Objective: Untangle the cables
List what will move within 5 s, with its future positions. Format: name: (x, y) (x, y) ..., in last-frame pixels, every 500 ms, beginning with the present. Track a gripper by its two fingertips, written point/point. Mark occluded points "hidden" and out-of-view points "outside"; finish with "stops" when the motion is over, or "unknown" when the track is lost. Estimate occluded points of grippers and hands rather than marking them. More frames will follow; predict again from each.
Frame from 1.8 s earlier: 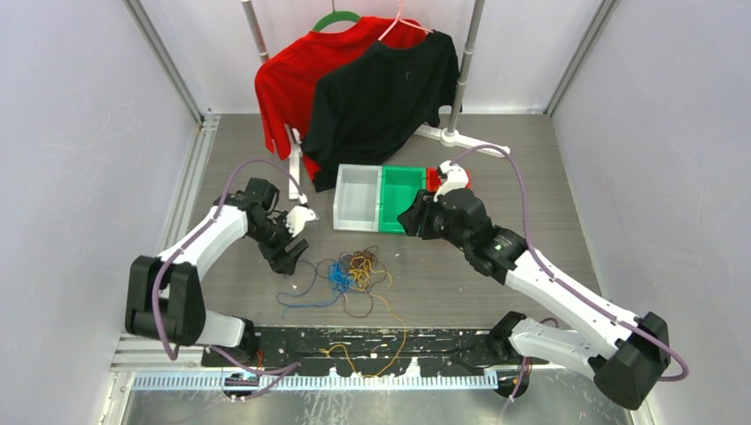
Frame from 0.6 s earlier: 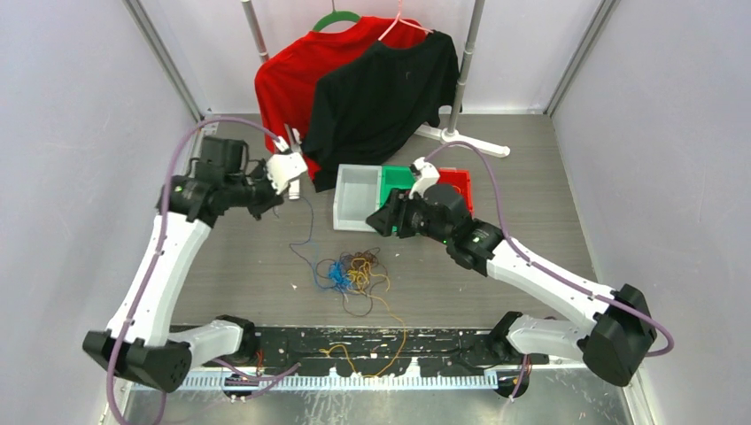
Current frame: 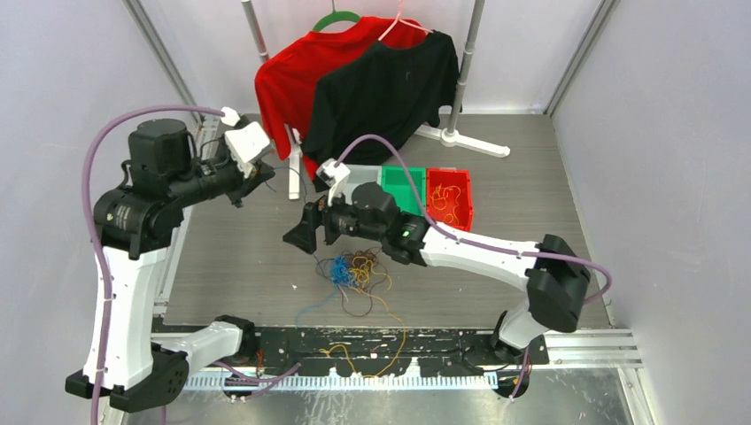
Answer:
dark blue cable: (312, 229) (305, 200) (243, 159) (172, 123) (127, 107) (177, 132) (289, 177) (267, 150) (297, 150) (325, 152) (343, 147)
light blue cable: (339, 270) (340, 260) (317, 253) (297, 245) (316, 255) (329, 265) (317, 251) (309, 269) stops
light blue cable: (339, 275) (339, 265) (318, 258) (299, 253) (318, 264) (330, 267) (320, 254) (311, 276) stops
yellow cable: (370, 308) (366, 305) (358, 306) (351, 309) (355, 309) (359, 298) (348, 281) (341, 291) stops
brown cable: (359, 278) (356, 277) (337, 282) (317, 289) (321, 288) (324, 284) (321, 277) stops
robot's left gripper: (274, 170)/(275, 171) (253, 116)/(253, 117) (155, 23)/(157, 23) outside outside (160, 43)/(162, 43) (263, 112)/(264, 112) (244, 78)/(245, 78) (269, 74)/(270, 75) (303, 77)/(304, 77) (325, 77)/(325, 78)
robot's right gripper: (285, 236)/(306, 218) (282, 248)/(298, 237) (288, 258)/(301, 249) (302, 269)/(317, 261) (332, 256)/(334, 256) (318, 247)/(341, 235) (310, 222)/(331, 204) (325, 246)/(347, 233) (310, 219)/(330, 210) (327, 200)/(345, 197) (350, 198)/(368, 197)

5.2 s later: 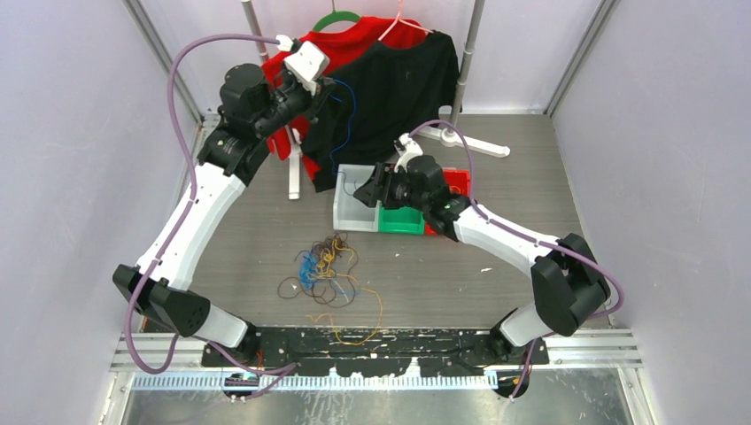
dark blue cable: (345, 141) (353, 159) (357, 177) (358, 196) (357, 205) stops
robot's left gripper: (334, 81)/(335, 82) (343, 95)/(344, 95) (362, 127)/(362, 128) (354, 150)/(355, 151) (358, 163)/(359, 164) (356, 178)/(356, 178) (347, 159)/(365, 184) (305, 192)/(324, 219) (293, 249)/(305, 266) (303, 253)/(308, 261) (297, 236)/(297, 236)
robot's right gripper: (355, 195)/(373, 194) (370, 198)/(389, 199) (393, 195)/(412, 198) (399, 196)/(418, 200) (402, 196)/(419, 200) (403, 197)/(419, 201) (402, 197)/(419, 202) (374, 227)/(392, 226) (358, 255)/(377, 251) (363, 248)/(375, 246) (354, 242)/(366, 240)

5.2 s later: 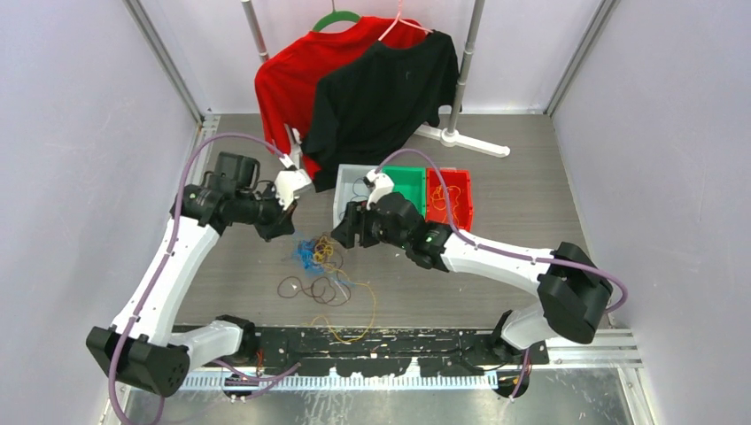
light blue cable: (305, 252) (300, 282) (301, 283) (302, 283) (302, 283) (301, 255) (300, 242) (300, 242) (303, 239) (298, 212) (262, 145)
light blue cable: (311, 261) (304, 288) (304, 288) (304, 288) (304, 288) (305, 263) (305, 251) (307, 249) (315, 250) (323, 256) hidden
robot's left gripper: (294, 229)/(294, 230) (285, 233)/(290, 240) (280, 259)/(295, 276) (286, 261)/(293, 269) (291, 269)/(292, 271) (290, 242)/(290, 242) (288, 215)/(288, 216) (290, 212)/(290, 213) (296, 206)/(297, 207) (292, 153)/(293, 154) (262, 97)/(263, 98)
robot's right gripper: (332, 234)/(352, 229) (310, 235)/(328, 226) (323, 240)/(339, 234) (331, 234)/(346, 229) (334, 232)/(348, 227) (330, 229)/(348, 222) (307, 229)/(326, 214) (295, 225)/(315, 209) (286, 217)/(309, 203) (292, 230)/(313, 219) (299, 240)/(319, 231)

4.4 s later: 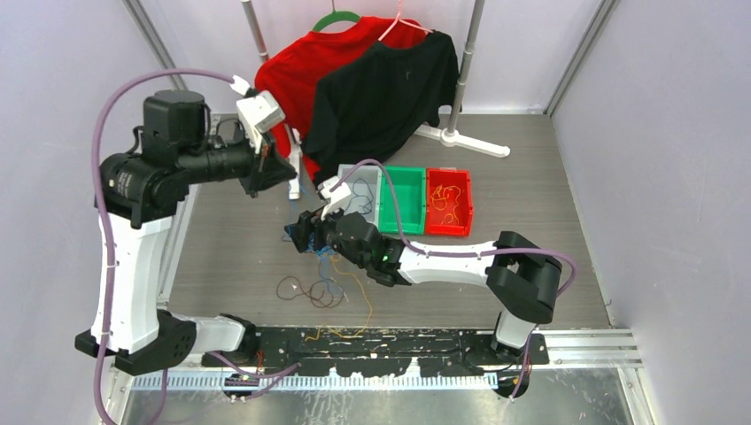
light blue cable: (307, 229) (271, 162) (235, 95) (198, 28) (272, 111) (326, 161) (346, 170) (353, 168) (356, 173) (356, 181) (357, 190)
light blue cable: (323, 256) hidden hidden hidden (364, 274) (364, 270) stops
yellow cable: (340, 291) (347, 292) (353, 293) stops
robot's left gripper: (297, 172)/(297, 173) (272, 116)/(273, 117) (228, 48)/(229, 48) outside (247, 86)/(248, 87) (308, 143)/(308, 144) (334, 142)/(334, 143) (346, 142)/(347, 143) (359, 131)/(359, 132) (366, 138)/(366, 139) (359, 149)/(359, 149)
robot's right gripper: (287, 226)/(308, 214) (298, 237)/(318, 228) (305, 249)/(326, 241) (308, 258)/(327, 250) (308, 254)/(327, 242) (353, 240)/(373, 232) (385, 227)/(405, 225) (396, 226)/(415, 225) (397, 226)/(416, 225) (401, 227)/(419, 226) (404, 229)/(422, 228)

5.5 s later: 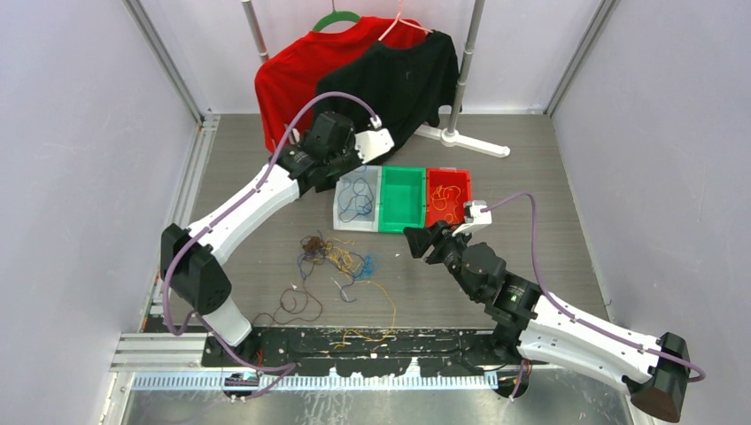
light blue cable: (364, 267) (364, 267) (364, 267) (364, 267) (364, 267) (364, 267) (364, 269) (364, 269) (363, 269) (350, 263) (332, 256)
robot's left gripper: (347, 158)/(348, 159) (351, 171)/(352, 172) (356, 180)/(357, 181) (344, 164)/(357, 181) (337, 173)/(352, 199) (293, 222)/(304, 247) (296, 215)/(306, 236) (300, 213)/(308, 230) (301, 211)/(308, 227) (302, 207)/(309, 224) (316, 214)/(323, 240)
robot's right gripper: (405, 228)/(423, 227) (407, 228)/(425, 228) (409, 229)/(428, 229) (408, 228)/(427, 228) (400, 230)/(421, 228) (367, 246)/(385, 243) (362, 261)/(372, 259) (367, 256)/(382, 254) (369, 264)/(375, 264) (368, 245)/(368, 245) (340, 234)/(340, 234)

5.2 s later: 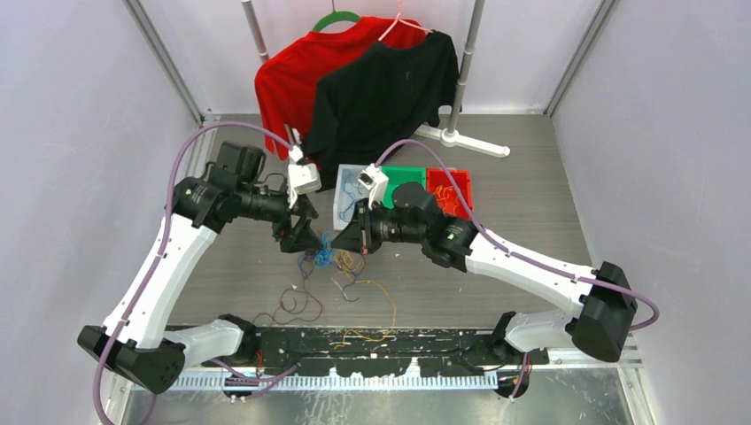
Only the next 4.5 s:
light blue cable: (324, 252) (321, 257) (319, 261) (329, 247) (332, 248) (336, 243) (343, 217) (346, 202) (348, 193) (352, 188)
robot's left gripper: (318, 217)/(324, 245) (323, 228)/(326, 251) (321, 241)/(321, 246) (324, 232)/(324, 233) (332, 236)/(332, 236) (339, 231)/(339, 231) (340, 201)/(341, 202) (344, 178)/(344, 179) (351, 169)/(351, 169) (360, 165)/(361, 166)
robot's right gripper: (333, 243)/(333, 243) (325, 252)/(325, 252) (329, 254)/(329, 254) (341, 228)/(342, 228) (334, 235)/(349, 226) (331, 229)/(345, 222) (353, 250)/(366, 245) (372, 252)/(394, 246) (396, 241)/(420, 238) (403, 240)/(428, 238)

